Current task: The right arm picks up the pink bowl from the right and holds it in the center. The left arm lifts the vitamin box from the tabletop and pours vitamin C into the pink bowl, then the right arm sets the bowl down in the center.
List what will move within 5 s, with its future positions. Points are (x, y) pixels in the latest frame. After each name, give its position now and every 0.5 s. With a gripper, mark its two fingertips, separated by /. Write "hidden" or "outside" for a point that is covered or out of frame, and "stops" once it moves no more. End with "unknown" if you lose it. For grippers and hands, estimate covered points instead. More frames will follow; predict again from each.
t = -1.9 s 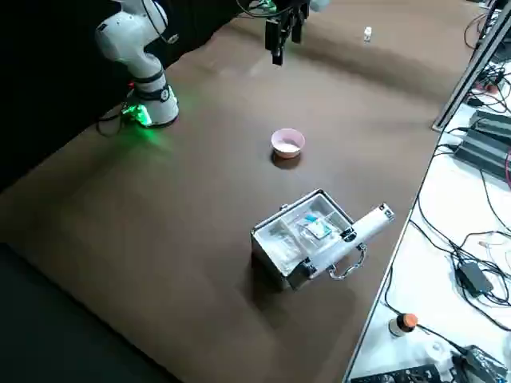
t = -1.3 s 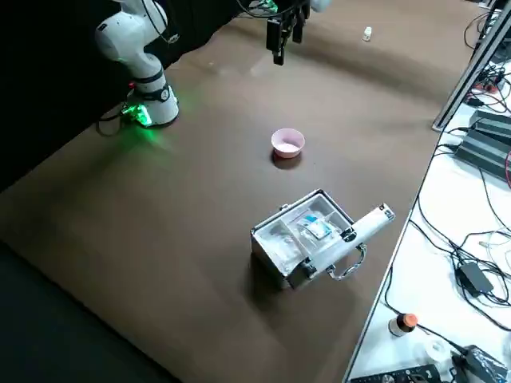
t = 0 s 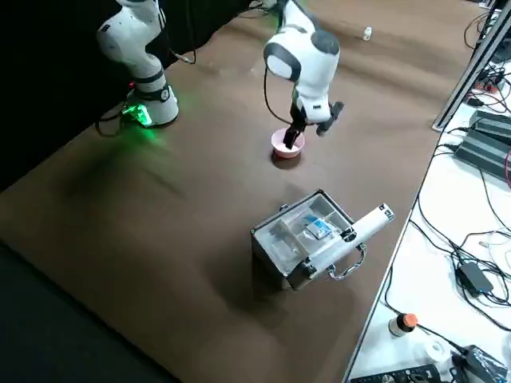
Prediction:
pink bowl: (287, 143) (287, 143) (288, 143) (288, 142) (288, 142) (293, 139) (304, 132) (316, 112) (329, 84) (341, 60) (348, 54)
robot's left gripper: outside outside outside outside/(400, 1) (376, 3)/(390, 13) (369, 13)/(382, 22) (366, 20)/(380, 26) (362, 24)/(377, 30) (360, 28)/(374, 34) (361, 30)/(372, 34) (366, 31)/(371, 33)
robot's right gripper: (290, 144)/(302, 127) (287, 152)/(297, 140) (284, 153)/(290, 146) (283, 155)/(288, 149) (281, 155)/(284, 150) (282, 152)/(283, 151) (286, 144)/(286, 144) (309, 112)/(310, 111) (321, 80)/(321, 80) (326, 55)/(327, 55) (339, 48)/(339, 48)

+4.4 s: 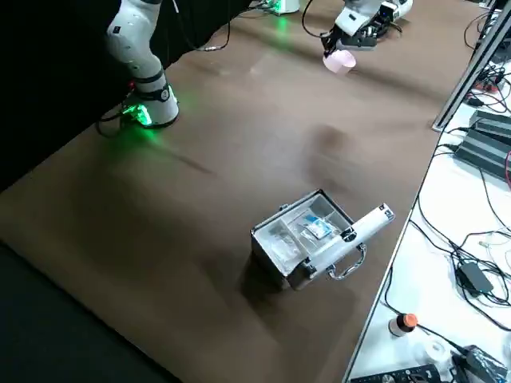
pink bowl: (339, 61) (346, 55) (353, 50) (360, 45) stops
small white vitamin bottle: hidden hidden hidden (388, 15) (389, 14) (388, 13) (382, 12) (381, 17) (380, 21) (380, 25) (379, 28)
robot's left gripper: (361, 29)/(373, 34) (365, 31)/(370, 33) (371, 29)/(377, 31) (386, 16)/(392, 17) (389, 11)/(396, 13) (388, 14)/(394, 15) (381, 13)/(387, 15) (380, 17)/(386, 18) (378, 20)/(383, 21) (371, 25)/(375, 27) (375, 29)/(379, 31)
robot's right gripper: (325, 58)/(325, 58) (337, 48)/(338, 48) (345, 46)/(345, 46) (346, 39)/(346, 40) stops

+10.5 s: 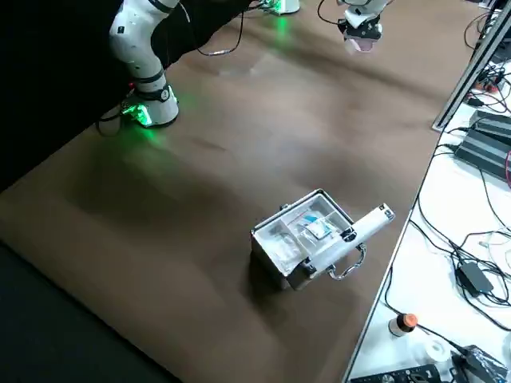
robot's left gripper: (379, 30)/(376, 32) (380, 30)/(377, 32) (375, 30)/(372, 32) (377, 29)/(374, 31) (376, 29)/(375, 30) (370, 30)/(373, 30) (373, 29)/(379, 29) (371, 27)/(378, 27) (366, 17)/(375, 18) outside outside

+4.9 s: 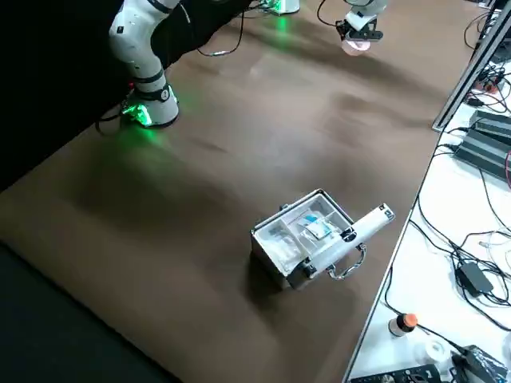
pink bowl: (356, 43) (358, 54) (361, 64) (365, 72) (361, 78) (349, 82) stops
robot's left gripper: outside outside outside (394, 16)/(401, 18) (388, 28)/(394, 30) (385, 37)/(392, 39) (383, 38)/(393, 41) (381, 36)/(397, 42) (392, 25)/(408, 32) (402, 6)/(419, 14) outside
robot's right gripper: (342, 38)/(343, 38) (344, 48)/(345, 47) (342, 61)/(342, 61) (355, 74)/(355, 74) (343, 81)/(343, 80) (336, 87)/(337, 87) (337, 82)/(338, 82) (336, 82)/(338, 80) (334, 78)/(340, 74) (341, 69)/(350, 64) (321, 73)/(333, 62)

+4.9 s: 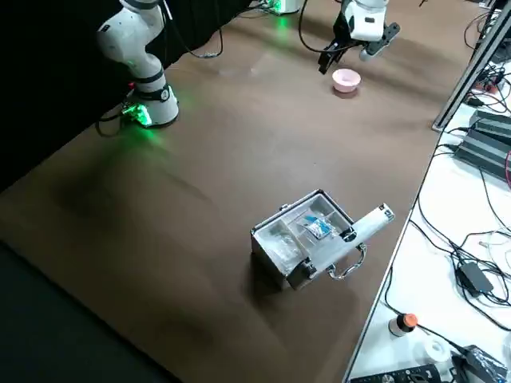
robot's right gripper: (324, 71)/(335, 60) (310, 74)/(329, 60) (299, 60)/(319, 43) (282, 64)/(303, 47) (289, 43)/(308, 26) (292, 41)/(309, 24) (282, 35)/(301, 19) (279, 32)/(298, 15) (280, 33)/(298, 16) (278, 34)/(296, 18) (274, 37)/(292, 21)

